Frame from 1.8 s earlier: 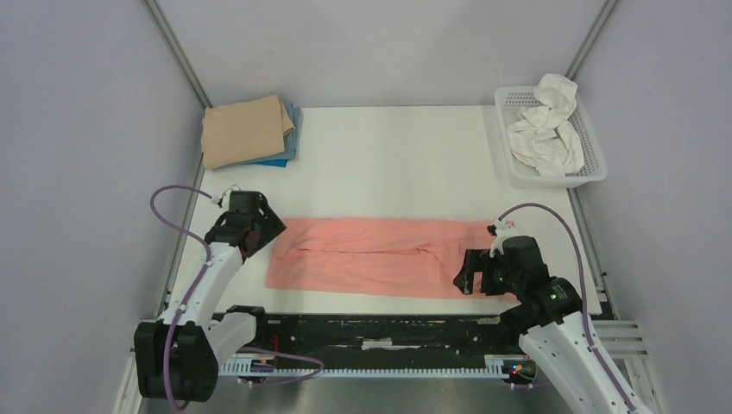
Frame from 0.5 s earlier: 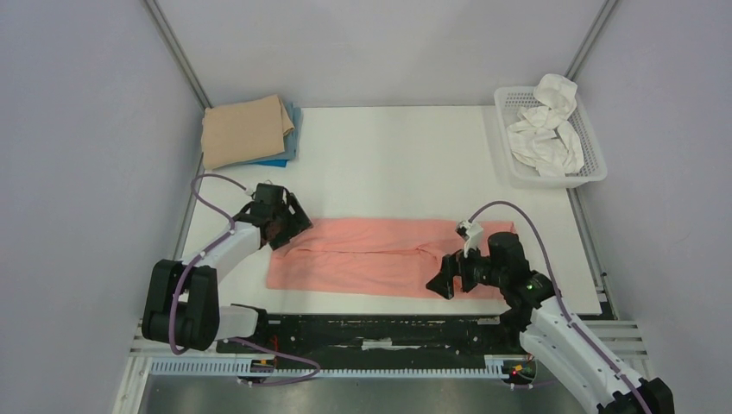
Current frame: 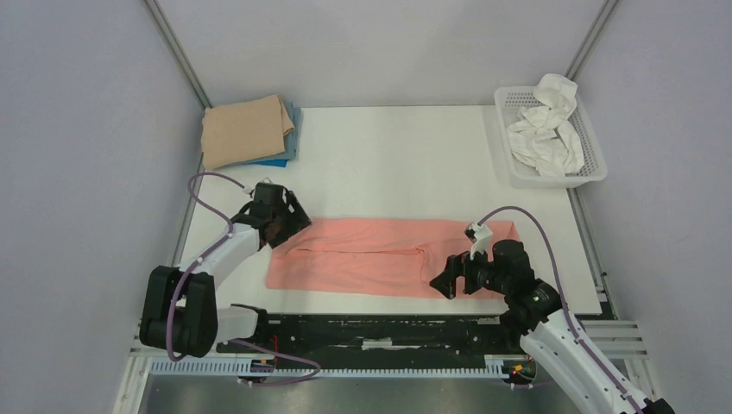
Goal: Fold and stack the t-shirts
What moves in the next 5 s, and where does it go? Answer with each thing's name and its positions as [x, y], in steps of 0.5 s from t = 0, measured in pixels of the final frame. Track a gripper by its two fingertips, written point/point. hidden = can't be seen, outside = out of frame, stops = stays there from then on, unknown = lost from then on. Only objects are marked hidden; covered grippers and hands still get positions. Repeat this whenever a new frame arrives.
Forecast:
salmon pink t-shirt: [392, 257] [395, 252] [390, 228] [385, 204] [385, 198] [385, 198] [385, 198] [385, 198] [385, 198] [385, 205] [384, 209]
robot's left gripper: [288, 236]/[310, 222] [324, 235]/[348, 227] [350, 253]/[374, 247] [365, 266]/[390, 260] [369, 259]/[396, 255] [343, 272]/[370, 272] [343, 286]/[363, 286] [356, 292]/[359, 292] [356, 292]/[356, 292] [355, 297]/[355, 297] [353, 298]/[353, 298]
robot's right gripper: [430, 283]/[452, 272] [439, 253]/[467, 259] [418, 189]/[445, 193] [378, 137]/[398, 139] [372, 135]/[391, 135] [394, 173]/[417, 165] [415, 250]/[437, 244] [413, 271]/[435, 264] [414, 286]/[428, 279] [420, 295]/[420, 294] [417, 295]/[418, 294]

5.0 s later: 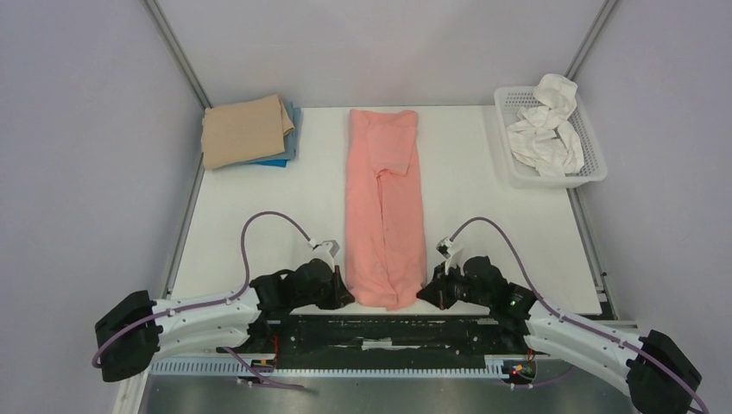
salmon pink t-shirt: [384, 209] [383, 188] [384, 177] [384, 173] [384, 173] [384, 173] [384, 173] [386, 175] [388, 181] [384, 217] [382, 222]
robot's left gripper: [353, 298]/[353, 298] [355, 231]/[355, 231] [357, 188]/[357, 188] [355, 182]/[355, 182] [342, 182]/[363, 177] [332, 236]/[354, 230] [348, 235]/[353, 233] [354, 232]/[354, 232] [352, 241]/[352, 241] [340, 284]/[340, 284] [343, 273]/[343, 273]
robot's right gripper: [417, 294]/[417, 294] [411, 234]/[411, 234] [410, 193]/[411, 193] [407, 182]/[409, 182] [394, 177]/[421, 175] [401, 216]/[426, 212] [408, 229]/[431, 227] [415, 231]/[420, 231] [418, 245]/[418, 244] [415, 287]/[416, 287] [412, 285]/[412, 285]

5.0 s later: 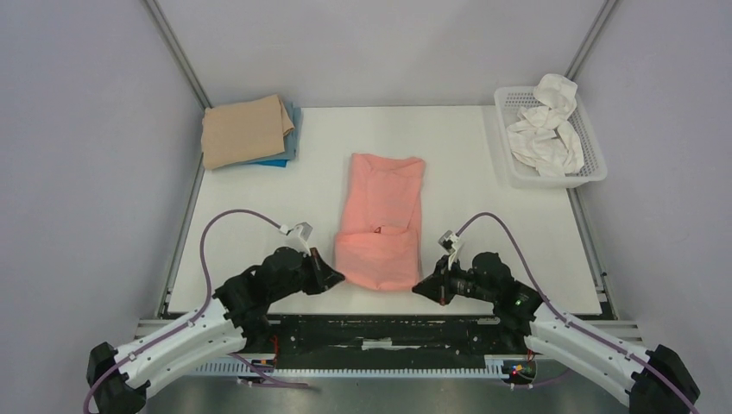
salmon pink t-shirt: [382, 223] [383, 204] [383, 195] [384, 189] [383, 185] [383, 185] [383, 185] [367, 178] [351, 172] [334, 163] [313, 126]
robot's left gripper: [342, 276]/[342, 276] [348, 225]/[348, 225] [347, 175]/[347, 175] [355, 150]/[355, 150] [356, 151]/[357, 151] [342, 149]/[361, 140] [341, 178]/[360, 170] [352, 185]/[362, 182] [346, 179]/[346, 179] [308, 146]/[308, 146] [295, 108]/[295, 108]
robot's right gripper: [412, 289]/[413, 289] [412, 241]/[412, 240] [421, 193]/[422, 193] [426, 167]/[426, 167] [417, 165]/[423, 165] [411, 161]/[433, 161] [409, 188]/[426, 183] [435, 201]/[460, 198] [448, 209]/[477, 208] [453, 211]/[482, 211] [458, 208]/[488, 210]

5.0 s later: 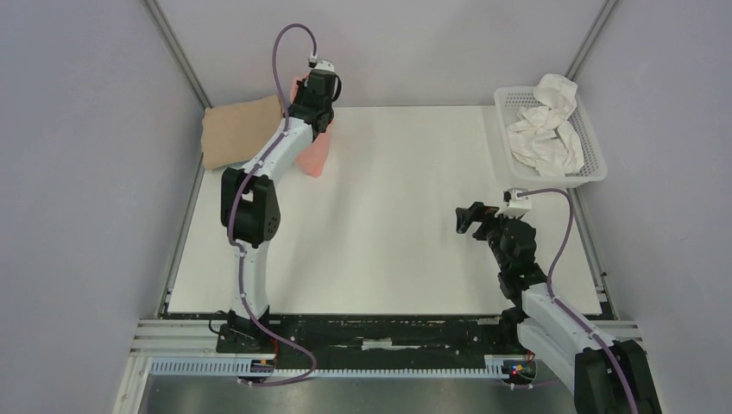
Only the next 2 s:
salmon pink t-shirt: [312, 126] [289, 107] [273, 119] [255, 121] [254, 126]
robot's left gripper: [295, 107]/[295, 107] [278, 76]/[278, 76] [254, 89]/[254, 89] [220, 107]/[220, 107] [211, 111]/[235, 106]

